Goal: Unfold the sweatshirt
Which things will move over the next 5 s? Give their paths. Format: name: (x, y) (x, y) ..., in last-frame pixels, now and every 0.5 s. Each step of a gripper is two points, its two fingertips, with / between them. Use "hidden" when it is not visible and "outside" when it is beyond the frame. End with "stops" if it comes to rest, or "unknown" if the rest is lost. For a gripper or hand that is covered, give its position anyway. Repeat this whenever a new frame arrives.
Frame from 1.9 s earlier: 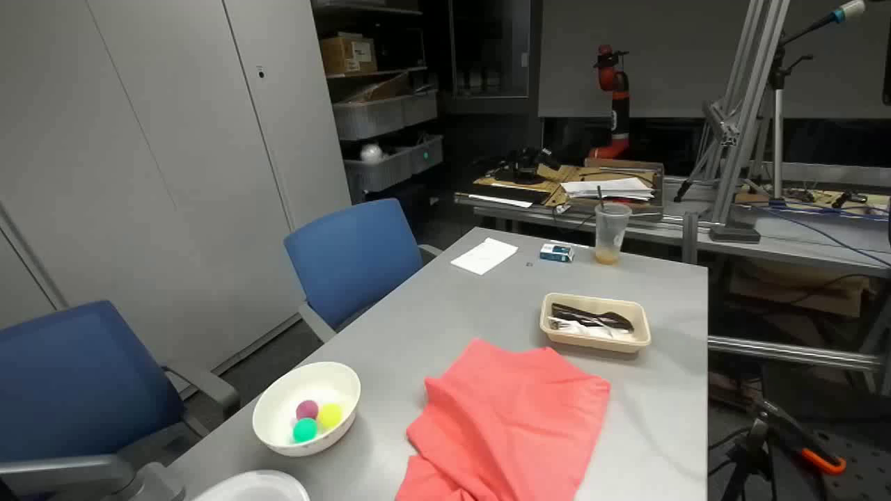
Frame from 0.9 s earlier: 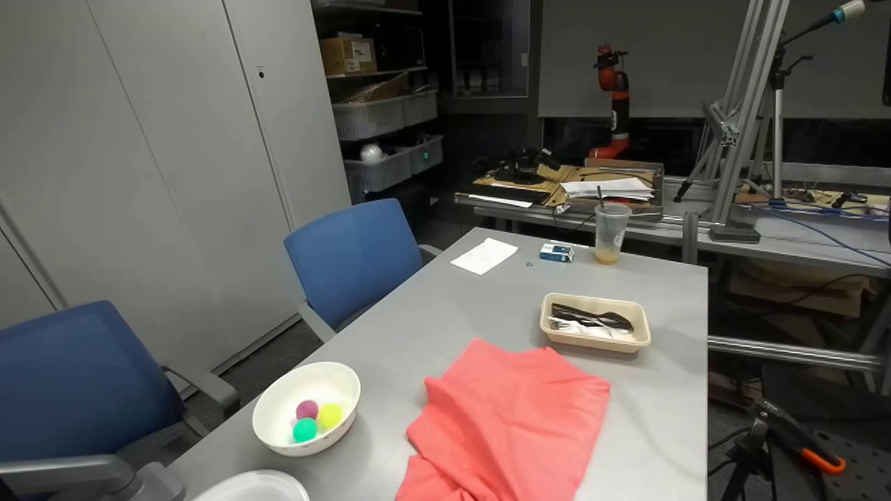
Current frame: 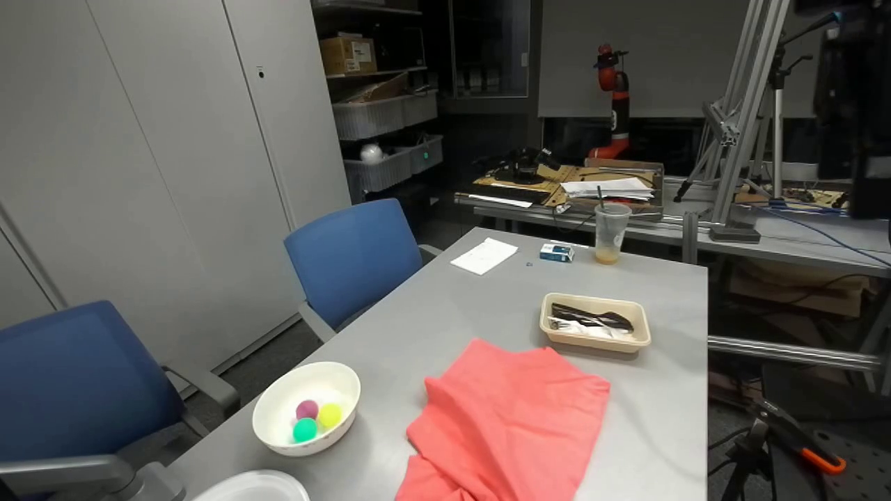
gripper: (843, 178)/(879, 214) (682, 194)/(666, 223) (624, 203)/(598, 229) (607, 222)/(580, 252) (521, 270)/(485, 303) (493, 291)/(456, 324) (494, 309)/(459, 344) (472, 353)/(437, 389) (446, 369)/(413, 402) (432, 387)/(400, 420) (433, 407)/(401, 440)

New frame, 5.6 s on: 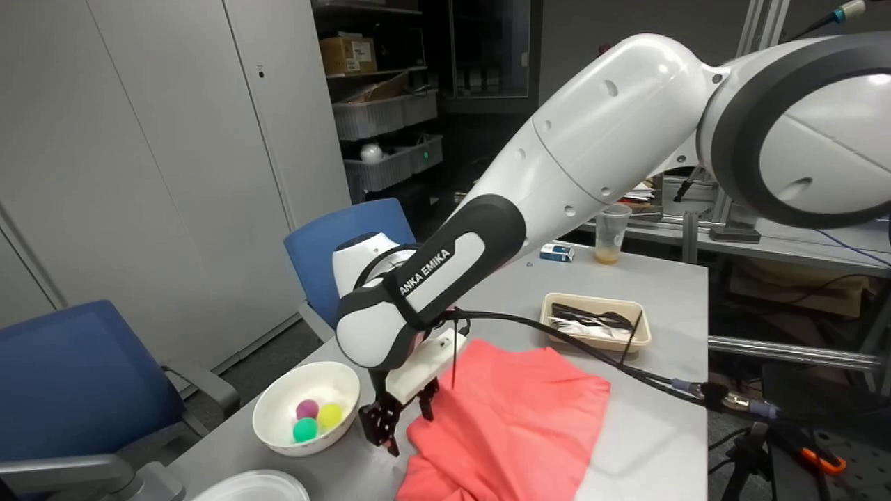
coral pink sweatshirt: (505, 430) (505, 430) (505, 430) (508, 431) (511, 433) (516, 438) (521, 442) stops
gripper: (429, 420)/(397, 452) (432, 435)/(407, 459) (417, 445)/(412, 450) (415, 436)/(410, 441) (458, 453)/(452, 459) outside outside outside outside outside outside

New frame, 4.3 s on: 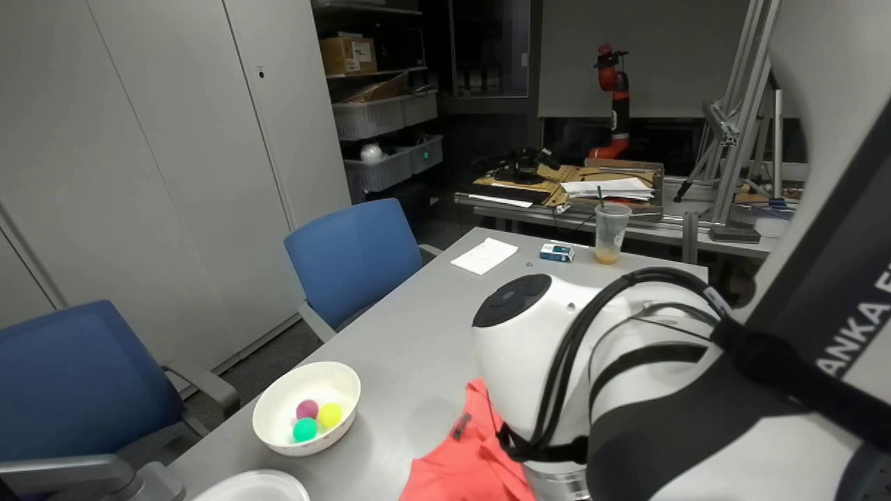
gripper: outside outside outside (587, 439)/(533, 483) (543, 409)/(490, 442) (527, 423)/(478, 453) (528, 423)/(482, 448) (519, 437)/(498, 448) (516, 436)/(498, 446) (517, 420)/(472, 441) (508, 422)/(474, 437)

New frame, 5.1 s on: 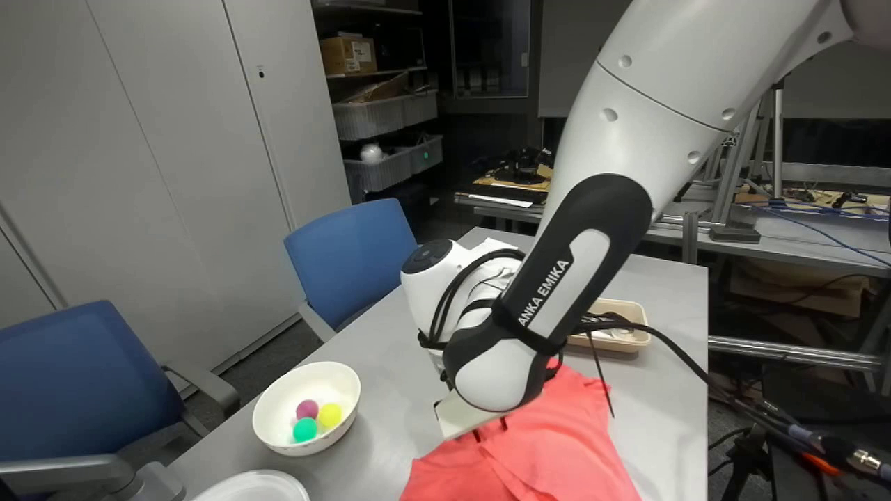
coral pink sweatshirt: (525, 444) (525, 444) (525, 444) (525, 444) (533, 445) (545, 445) (550, 445) (553, 445) (559, 445) (569, 445) (580, 445)
gripper: (505, 426)/(479, 437) (508, 429)/(479, 442) (495, 437)/(492, 438) (500, 443)/(499, 444) (586, 462)/(584, 463) (646, 467)/(643, 468) (656, 454)/(654, 455) (676, 453)/(674, 453) (706, 455)/(703, 455) (738, 436)/(735, 435) (780, 417)/(776, 417)

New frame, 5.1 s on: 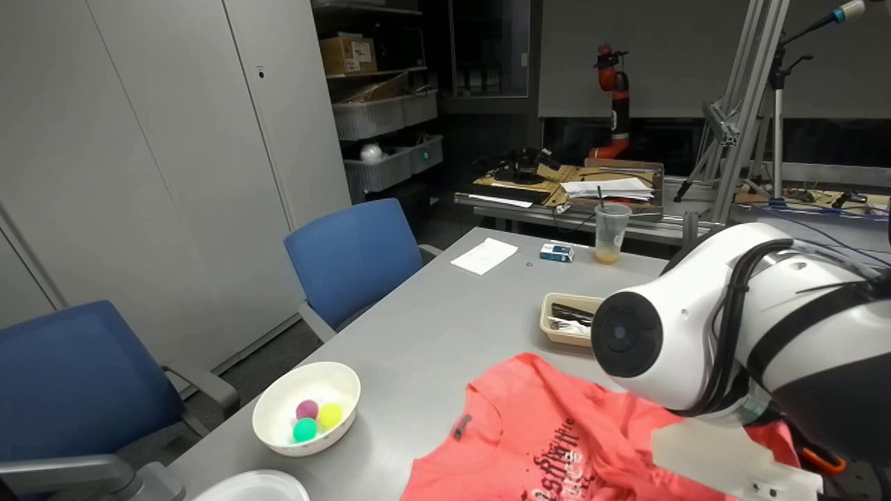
coral pink sweatshirt: (582, 445) (587, 447) (572, 447) (563, 447) stops
gripper: (785, 413)/(782, 413) (807, 396)/(800, 394) (836, 397)/(778, 382) (777, 414)/(696, 392) (700, 418)/(629, 402) (640, 376)/(575, 363) (640, 376)/(574, 363) (640, 376)/(574, 363) (622, 357)/(558, 347) (576, 288)/(515, 279) (583, 275)/(523, 270)

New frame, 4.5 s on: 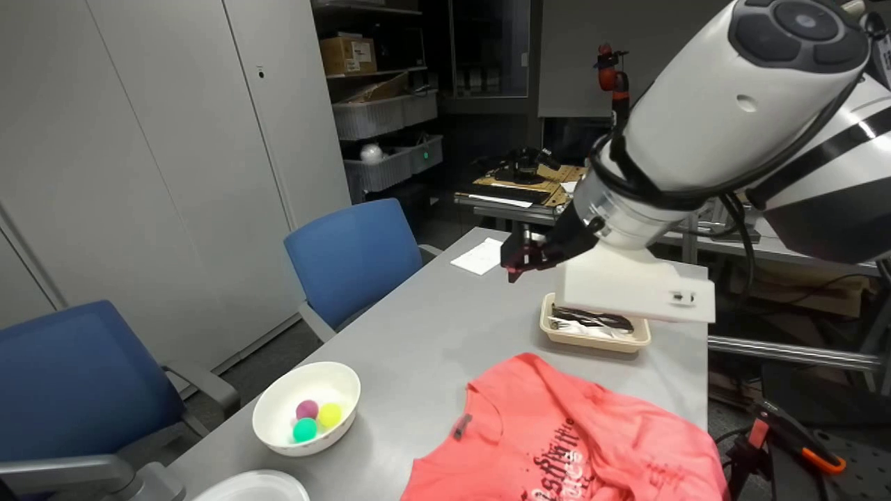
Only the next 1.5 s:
gripper: (574, 285)/(513, 276) (586, 276)/(525, 272) (619, 285)/(554, 292) (676, 232)/(602, 244)

